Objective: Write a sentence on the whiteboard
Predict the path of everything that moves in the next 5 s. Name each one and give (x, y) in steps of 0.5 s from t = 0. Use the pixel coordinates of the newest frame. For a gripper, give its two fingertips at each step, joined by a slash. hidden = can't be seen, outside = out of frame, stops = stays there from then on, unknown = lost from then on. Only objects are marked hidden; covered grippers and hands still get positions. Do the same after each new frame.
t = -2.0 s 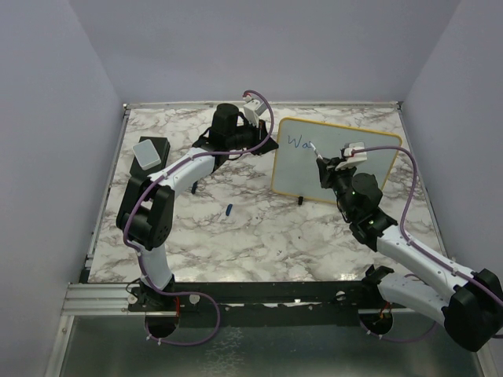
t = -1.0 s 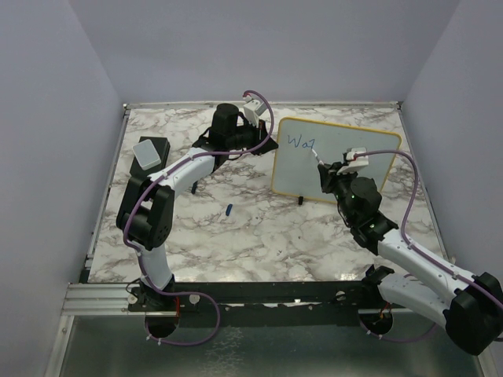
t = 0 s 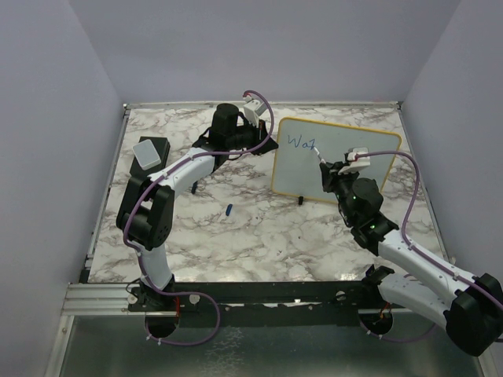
white marker pen: (322, 160) (325, 158) (328, 156) (330, 158) (329, 161) (328, 167) (328, 166) (330, 163) (331, 164) (331, 165) (332, 161)
robot's right gripper: (324, 162)/(325, 162) (327, 159)/(328, 159) (330, 158)/(331, 158) (331, 161)/(332, 161) (330, 163)/(331, 163) (330, 169)/(331, 169) (330, 168)/(331, 168) (333, 164)/(334, 164) (333, 166)/(334, 166) (333, 167)/(334, 168) (335, 163)/(335, 163)

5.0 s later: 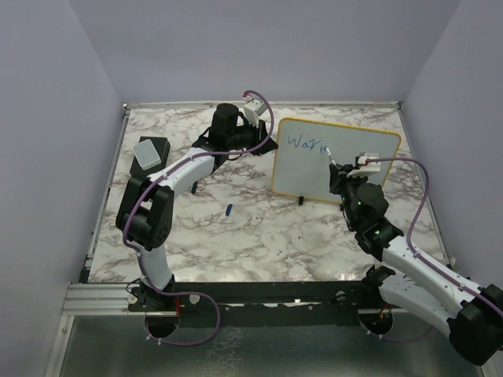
white marker pen: (332, 161) (336, 159) (338, 162) (337, 166) (339, 166) (339, 164) (341, 163) (344, 162) (340, 161) stops
robot's right gripper: (334, 164)/(335, 164) (338, 161)/(339, 161) (339, 164)/(340, 164) (340, 168)/(341, 168) (342, 167)/(343, 167) (341, 167)/(341, 167) (341, 165)/(342, 165) (346, 164)/(347, 164) (342, 164)/(343, 164) stops

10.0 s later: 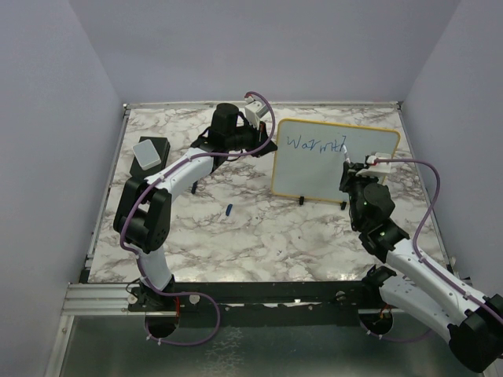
white marker pen: (347, 159) (351, 159) (351, 163) (353, 156) (345, 114) (387, 102) (373, 144) (370, 156) stops
robot's right gripper: (349, 161)/(350, 162) (353, 162)/(354, 162) (353, 166)/(354, 166) (355, 163)/(356, 163) (347, 119)/(348, 119) (398, 94)/(399, 94) (375, 150)/(376, 150) (370, 162)/(371, 162) (375, 158)/(376, 158) (375, 156)/(376, 156) (371, 156)/(372, 156)

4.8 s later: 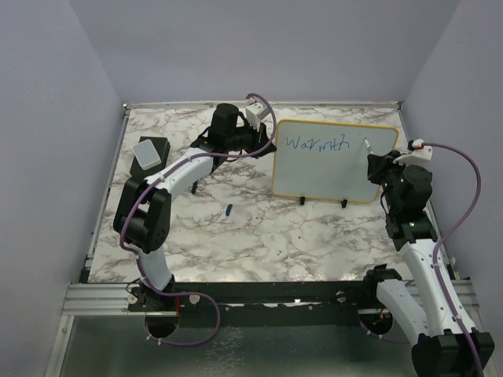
white marker pen: (371, 152) (369, 157) (367, 162) (365, 161) (366, 159) (369, 158) (365, 157) (366, 157) (370, 156) (375, 157) (376, 159)
robot's right gripper: (373, 155)/(374, 156) (371, 157)/(372, 157) (369, 166)/(370, 166) (366, 164)/(367, 164) (367, 160)/(368, 160) (372, 160)/(373, 160) (367, 160)/(368, 160) (368, 159)/(369, 159) (372, 159)/(373, 159) (375, 158)/(376, 158) (380, 161)/(381, 161)

